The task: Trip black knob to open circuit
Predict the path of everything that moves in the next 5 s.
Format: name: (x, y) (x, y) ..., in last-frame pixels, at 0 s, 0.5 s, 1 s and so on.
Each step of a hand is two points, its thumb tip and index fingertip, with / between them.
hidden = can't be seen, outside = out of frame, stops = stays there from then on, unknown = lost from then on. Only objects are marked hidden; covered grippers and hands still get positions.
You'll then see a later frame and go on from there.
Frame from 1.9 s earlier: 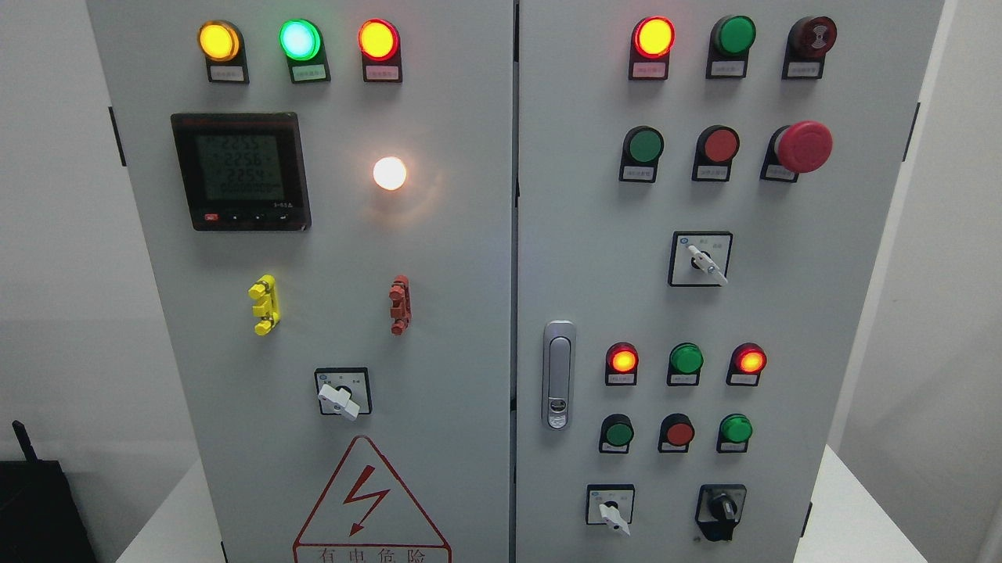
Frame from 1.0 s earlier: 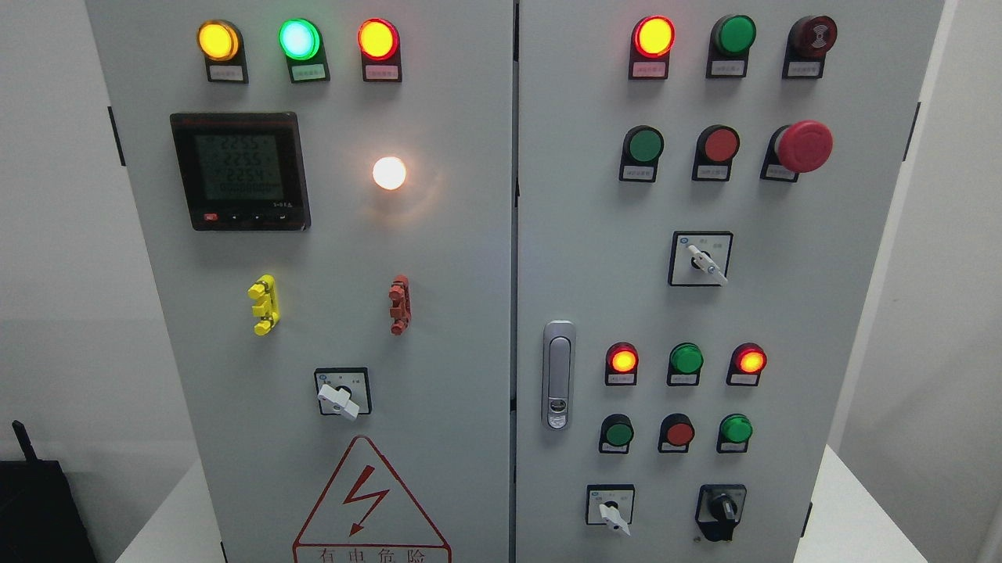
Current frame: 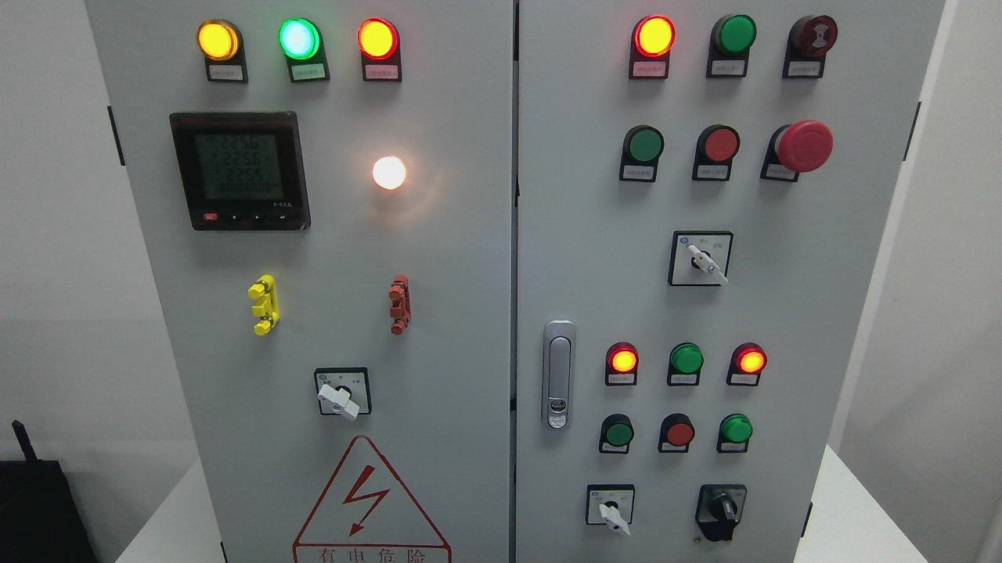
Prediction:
robot hand: outside outside (748, 561)/(744, 532) (745, 561)/(741, 530) (742, 561)/(736, 530) (739, 561)/(734, 529) (736, 561)/(731, 529) (731, 561)/(728, 532) stops

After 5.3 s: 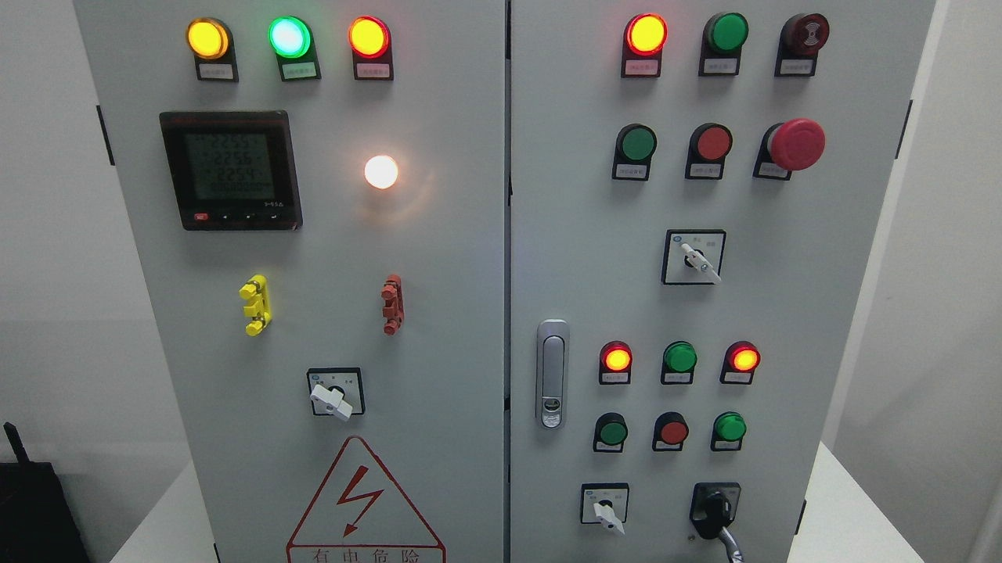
robot hand: (723, 561)/(720, 532) (722, 561)/(719, 532) (720, 561)/(719, 532) (720, 561)/(719, 532) (720, 561)/(719, 532) (722, 561)/(720, 532) (727, 561)/(723, 531) (733, 561)/(728, 530) (739, 561)/(732, 529) (747, 561)/(740, 532) (754, 561)/(750, 542)

